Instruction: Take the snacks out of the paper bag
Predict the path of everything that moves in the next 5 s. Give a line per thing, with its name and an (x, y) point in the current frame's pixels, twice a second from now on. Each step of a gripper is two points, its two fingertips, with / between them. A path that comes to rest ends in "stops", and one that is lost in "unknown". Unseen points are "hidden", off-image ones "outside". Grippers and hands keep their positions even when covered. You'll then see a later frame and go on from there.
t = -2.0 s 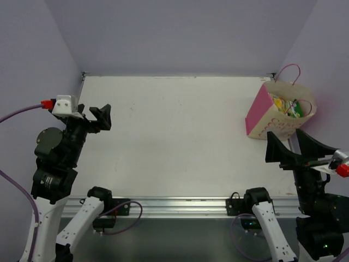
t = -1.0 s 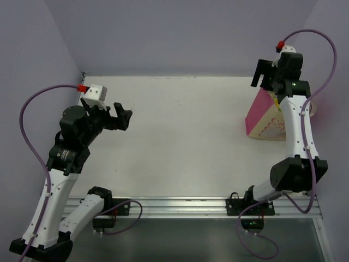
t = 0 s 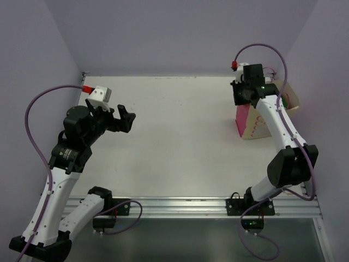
pink and tan paper bag: (266, 111) (199, 118) (196, 120) (196, 120) (197, 120) (199, 119) (203, 120) (208, 124) (209, 125) stops
green and yellow candy bag: (276, 105) hidden (194, 112) (194, 112) (194, 112) (195, 112) (199, 116) (206, 122) (207, 125) (206, 128) (206, 129)
small pale green packet: hidden hidden (190, 126) (190, 126) (190, 126) (192, 127) (199, 131) (207, 138) (207, 140) (205, 142) (204, 142)
yellow M&M's packet: hidden hidden hidden (198, 125) (198, 125) (199, 126) (203, 131) (210, 139) hidden hidden hidden
robot's left gripper: (115, 109)/(135, 115) (115, 111)/(135, 116) (115, 108)/(135, 114) (116, 109)/(136, 114) (116, 110)/(136, 115) (123, 100)/(142, 105) (156, 93)/(173, 101) (191, 117)/(206, 123) (195, 120)/(213, 120) (195, 118)/(213, 115) (206, 116)/(206, 116)
robot's right gripper: (235, 101)/(235, 101) (195, 128)/(195, 128) (196, 123)/(212, 108) (213, 111)/(229, 111) (215, 104)/(221, 104) (218, 102)/(218, 102) (220, 93)/(220, 93) (217, 96)/(217, 96) (216, 97)/(216, 97) (217, 99)/(217, 99) (218, 100)/(218, 100)

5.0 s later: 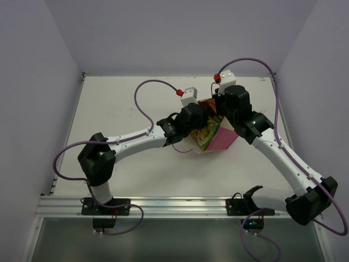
pink and tan paper bag: (210, 126) (208, 128) (208, 128) (208, 129) (208, 130) (209, 132) stops
green and yellow candy bag: (206, 129) (202, 128) (140, 108) (129, 128) stops
small pale green packet: (204, 142) hidden (203, 135) (203, 135) (203, 136) (202, 141) (201, 142) (201, 142) (202, 143) (204, 144) (204, 145)
yellow M&M's packet: hidden (208, 144) (210, 142) (210, 143) (209, 144) (210, 146) (210, 146) (210, 147) (210, 148) stops
flat orange candy packet: (210, 107) (212, 110) (212, 111) (212, 112) (211, 112) (213, 113) (214, 114) stops
red snack bag: hidden (210, 120) (209, 120) (209, 121) (208, 122) (211, 124) (213, 125) stops
yellow-orange snack pouch: hidden hidden (200, 128) (200, 129) (200, 130) hidden hidden (204, 134) stops
robot's left gripper: (206, 116)/(206, 116) (200, 111)/(200, 111) (140, 93)/(140, 93) (124, 119)/(135, 117) (164, 107)/(182, 110) (196, 130)/(211, 134) (200, 130)/(216, 133) (209, 132)/(209, 132) (205, 129)/(207, 129) (202, 132)/(211, 135) (205, 138)/(215, 141)

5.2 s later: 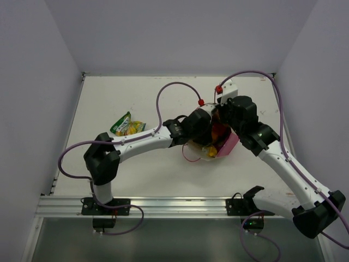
small pale green packet: (204, 145) (199, 138) hidden (154, 119) (155, 120) hidden (155, 120) stops
yellow M&M's packet: (210, 151) (210, 152) (210, 152) (210, 152) (210, 152) (210, 152) (211, 152) (194, 133) (159, 112) (146, 142) (145, 144)
robot's left gripper: (209, 139)/(211, 140) (206, 129)/(207, 130) (149, 95)/(152, 96) (157, 120)/(161, 121) (166, 101)/(183, 108) (201, 138)/(211, 149) (211, 150)/(214, 153) (207, 133)/(207, 133) (153, 113)/(153, 113) (146, 136)/(161, 137) (180, 111)/(191, 128)

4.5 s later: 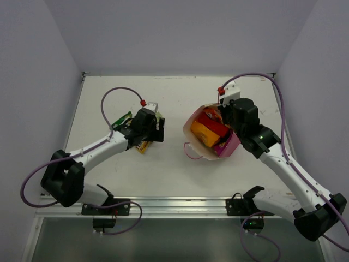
flat orange candy packet: (214, 115) (213, 118) (212, 118) (212, 118) (212, 119) (200, 111) hidden hidden (138, 106) stops
purple snack packet: (221, 145) (218, 148) (216, 149) (215, 150) (215, 150) (217, 149) (219, 148) (220, 148) (219, 148) stops
robot's left gripper: (147, 134)/(163, 136) (181, 111)/(192, 129) (202, 119)/(201, 138) (214, 115)/(212, 130) (217, 122)/(217, 122) (200, 111)/(200, 111) (148, 94)/(148, 94) (137, 94)/(149, 104) (179, 92)/(189, 113) (208, 115)/(206, 132) (214, 122)/(210, 137)
robot's right gripper: (223, 106)/(223, 106) (220, 109)/(220, 109) (217, 111)/(217, 111) (216, 111)/(216, 111) (216, 111)/(216, 111) (221, 108)/(221, 108) (224, 108)/(224, 108) (224, 108)/(224, 108) (221, 110)/(221, 110) stops

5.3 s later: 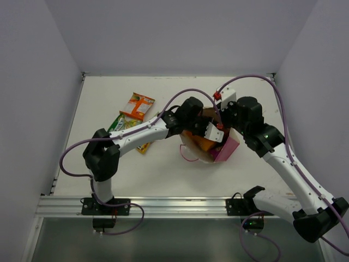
pink and tan paper bag: (210, 135) (209, 137) (212, 135) (212, 135) (212, 134) (210, 136) (209, 138) (209, 141) (209, 143) (208, 143) (202, 139)
red snack bag: (212, 130) (210, 132) (197, 112) (143, 80) hidden (111, 110) stops
yellow-orange snack pouch: (202, 139) (200, 141) (203, 137) (203, 135) (203, 135) (202, 137) (202, 139) (202, 141) (202, 142) (201, 141) (197, 133)
robot's left gripper: (213, 130)/(213, 131) (209, 130)/(209, 130) (193, 102)/(193, 102) (123, 72)/(123, 72) (106, 97)/(112, 101) (120, 68)/(142, 79) (198, 115)/(199, 138) (212, 131)/(207, 149) (208, 134)/(204, 146) (204, 142)/(204, 142) (197, 132)/(197, 132)
robot's right gripper: (219, 111)/(219, 111) (221, 110)/(221, 110) (229, 110)/(229, 110) (229, 110)/(229, 110) (228, 110)/(228, 110) (224, 110)/(224, 110) (219, 110)/(219, 110) (218, 111)/(218, 111) (218, 113)/(218, 113) (218, 112)/(218, 112) (213, 106)/(213, 106)

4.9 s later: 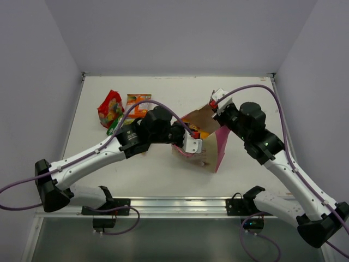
pink and tan paper bag: (202, 140) (204, 131) (204, 130) (207, 128) (210, 131) (210, 134) (208, 132) (208, 131) (210, 138) (211, 136) (211, 130)
yellow-orange snack pouch: (195, 133) (211, 134) (198, 98) (158, 77) (168, 100) stops
purple snack packet: hidden hidden (214, 141) (216, 141) (221, 144) (219, 144) (218, 141) (219, 138) (220, 143) (222, 142) (218, 136)
robot's left gripper: (198, 132)/(198, 132) (204, 127)/(204, 127) (199, 95)/(199, 95) (148, 62)/(148, 62) (168, 93)/(169, 93) (154, 60)/(176, 69) (196, 114)/(211, 127) (201, 125)/(215, 137) (208, 136)/(222, 148) (220, 142)/(222, 143) (214, 137)/(214, 137)
robot's right gripper: (214, 106)/(214, 106) (215, 112)/(215, 112) (221, 108)/(221, 108) (229, 107)/(229, 107) (229, 111)/(229, 111) (228, 108)/(228, 108) (225, 105)/(225, 105) (223, 105)/(223, 105) (222, 110)/(222, 110) (223, 109)/(223, 109) (224, 108)/(224, 108)

